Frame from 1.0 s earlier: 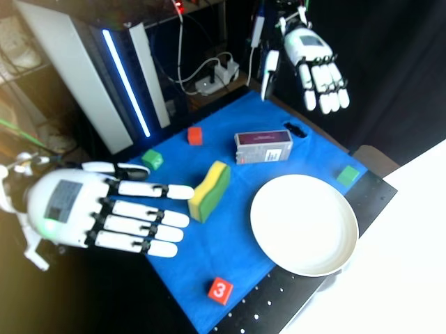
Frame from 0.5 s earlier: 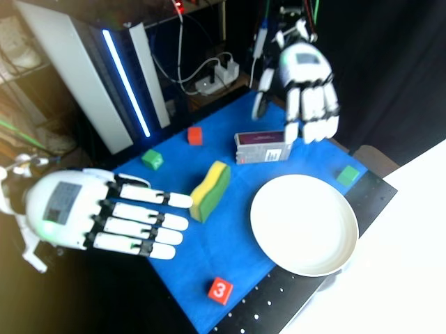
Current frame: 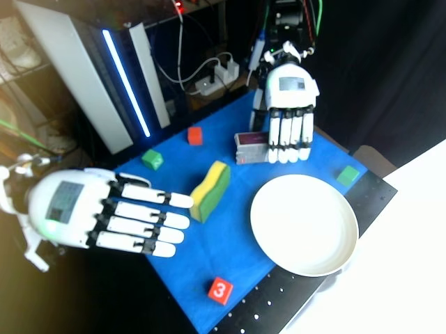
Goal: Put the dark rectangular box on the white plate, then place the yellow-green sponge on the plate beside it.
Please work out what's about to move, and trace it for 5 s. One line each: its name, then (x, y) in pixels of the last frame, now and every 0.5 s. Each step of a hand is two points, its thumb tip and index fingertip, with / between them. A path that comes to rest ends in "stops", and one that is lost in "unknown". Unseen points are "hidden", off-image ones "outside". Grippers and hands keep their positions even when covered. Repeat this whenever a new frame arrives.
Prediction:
purple and grey rectangular box: (263, 147) (282, 143) (304, 178) (300, 207) (308, 217) (308, 217) (308, 217) (308, 217) (308, 217) (312, 218) (319, 218)
yellow-green sponge: (210, 191) (210, 191) (210, 191) (210, 191) (210, 191) (210, 191) (210, 191) (211, 190) (247, 186) (277, 196) (283, 206)
left robot hand: (151, 185)/(193, 202) (151, 184)/(194, 202) (155, 183)/(197, 203) (158, 185)/(200, 202) (163, 182)/(208, 197) (179, 187)/(226, 198) (194, 191)/(245, 200) (193, 193)/(223, 203) (226, 189)/(264, 200) (258, 198)/(295, 212) (263, 198)/(320, 216)
right robot hand: (254, 131)/(272, 162) (274, 129)/(295, 145) (296, 162)/(333, 181) (291, 174)/(341, 207) (282, 137)/(345, 154) (277, 118)/(340, 121) (272, 99)/(336, 89) (270, 97)/(336, 88) (270, 99)/(334, 92) stops

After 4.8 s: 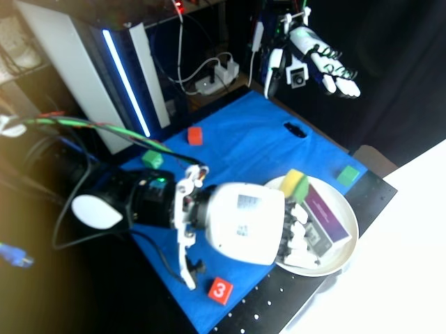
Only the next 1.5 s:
yellow-green sponge: (284, 201) (282, 212) stops
left robot hand: (265, 202)/(303, 218) (259, 191)/(346, 212) (230, 166)/(302, 174) (200, 140)/(258, 135)
right robot hand: (267, 98)/(332, 93) (267, 97)/(332, 93) (264, 92)/(331, 85) (262, 87)/(329, 77)

